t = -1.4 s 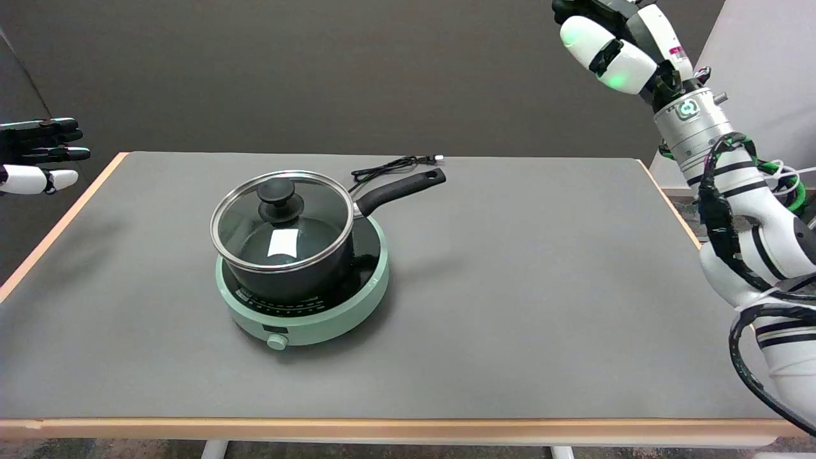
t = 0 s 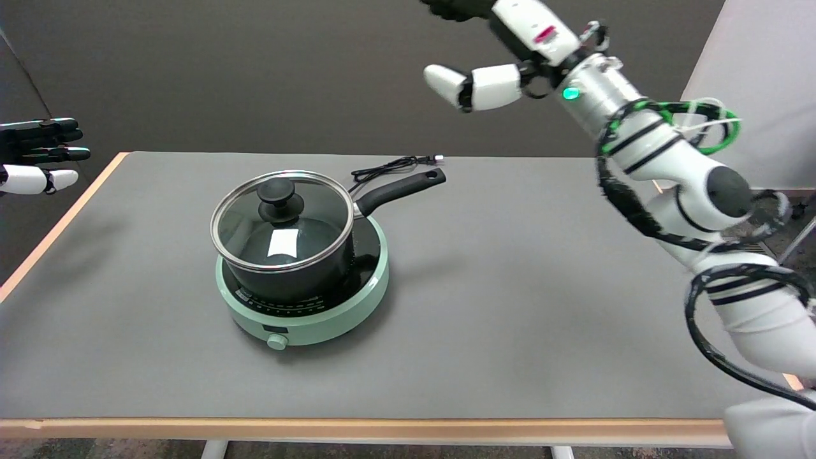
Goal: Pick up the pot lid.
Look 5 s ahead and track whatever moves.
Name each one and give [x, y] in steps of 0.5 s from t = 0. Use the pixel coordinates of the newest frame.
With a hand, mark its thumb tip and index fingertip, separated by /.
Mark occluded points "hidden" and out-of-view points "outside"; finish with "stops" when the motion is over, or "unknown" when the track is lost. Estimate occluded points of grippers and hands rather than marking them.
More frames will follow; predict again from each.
right robot hand: [427, 71]/[423, 1] [365, 91]/[355, 9] [306, 109]/[282, 18] [262, 136]/[219, 40] [242, 169]/[184, 83] [238, 206]/[182, 131] [241, 221]/[187, 156] [256, 222]/[205, 165] [263, 218]/[221, 169] [268, 214]/[234, 173] [271, 213]/[240, 180]

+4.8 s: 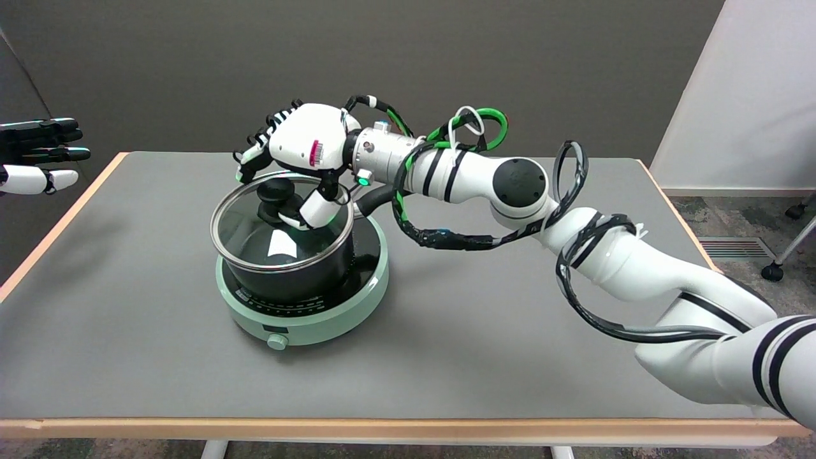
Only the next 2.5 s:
glass pot lid with black knob: [282, 219] [282, 219] [282, 214] [283, 207] [284, 200] [286, 196]
right robot hand: [270, 213]/[238, 177] [271, 212]/[242, 185] [275, 212]/[248, 183] [280, 213]/[255, 180] [284, 214]/[261, 176] [288, 213]/[263, 172]

